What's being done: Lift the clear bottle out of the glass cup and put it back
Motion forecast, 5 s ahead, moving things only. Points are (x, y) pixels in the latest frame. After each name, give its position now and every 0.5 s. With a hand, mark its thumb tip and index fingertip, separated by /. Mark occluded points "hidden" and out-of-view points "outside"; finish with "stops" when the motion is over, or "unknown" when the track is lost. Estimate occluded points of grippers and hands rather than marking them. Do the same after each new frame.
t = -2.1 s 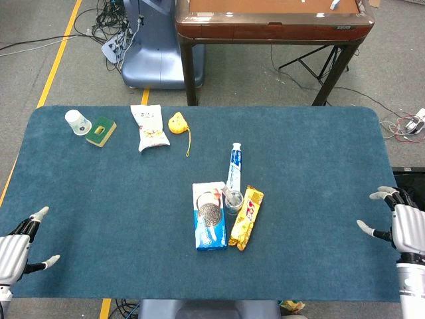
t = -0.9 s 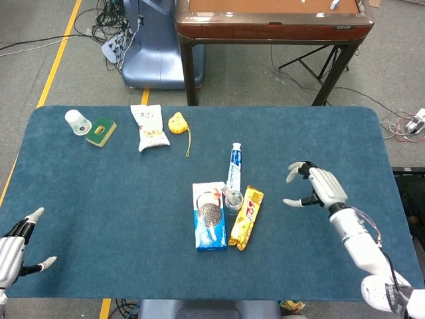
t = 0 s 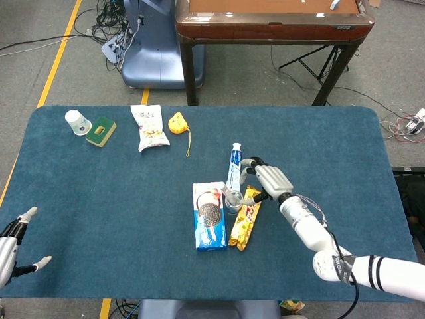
clear tube-shaped bottle with white cap: (228, 196) (228, 196) (228, 196) (228, 196) (228, 196) (229, 194) (230, 191) (231, 185) (234, 180) (248, 175) (264, 173)
right robot hand: (238, 201)/(241, 183) (230, 202)/(232, 185) (226, 202)/(227, 186) (225, 199)/(228, 187) (223, 199)/(226, 188) (224, 198)/(229, 187) (225, 195)/(230, 184) (226, 188)/(231, 178) (229, 181)/(234, 173) (244, 175)/(249, 168) (258, 175)/(262, 168)

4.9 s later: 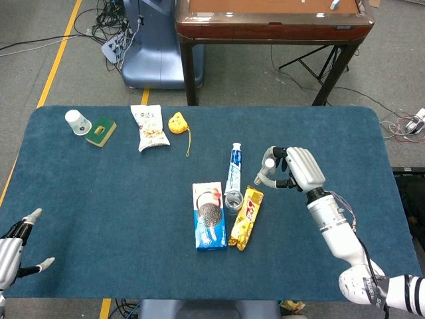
clear tube-shaped bottle with white cap: (264, 172) (263, 177) (266, 181) (265, 182) (266, 183) (270, 182) (270, 180) (272, 180) (268, 178) (269, 180) (252, 177)
right robot hand: (258, 174)/(262, 167) (259, 179)/(262, 172) (261, 184)/(265, 176) (260, 183)/(265, 176) (262, 183)/(265, 177) (265, 184)/(269, 177) (266, 181)/(270, 174) (268, 182)/(272, 175) (264, 179)/(268, 172) (264, 181)/(268, 174) (248, 179)/(252, 171)

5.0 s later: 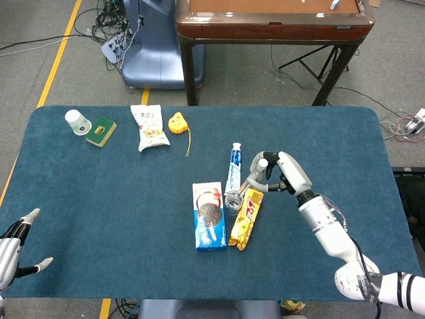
clear tube-shaped bottle with white cap: (252, 177) (238, 181) (237, 183) (233, 188) (234, 191) (235, 195) (237, 198) (242, 200) stops
right robot hand: (248, 179)/(252, 171) (234, 181)/(238, 174) (233, 183)/(237, 176) (229, 189)/(233, 181) (228, 193)/(232, 185) (227, 196)/(233, 188) (228, 200)/(233, 189) (230, 204)/(232, 182) (230, 203)/(232, 186) (242, 196)/(244, 179) (286, 192)/(292, 173)

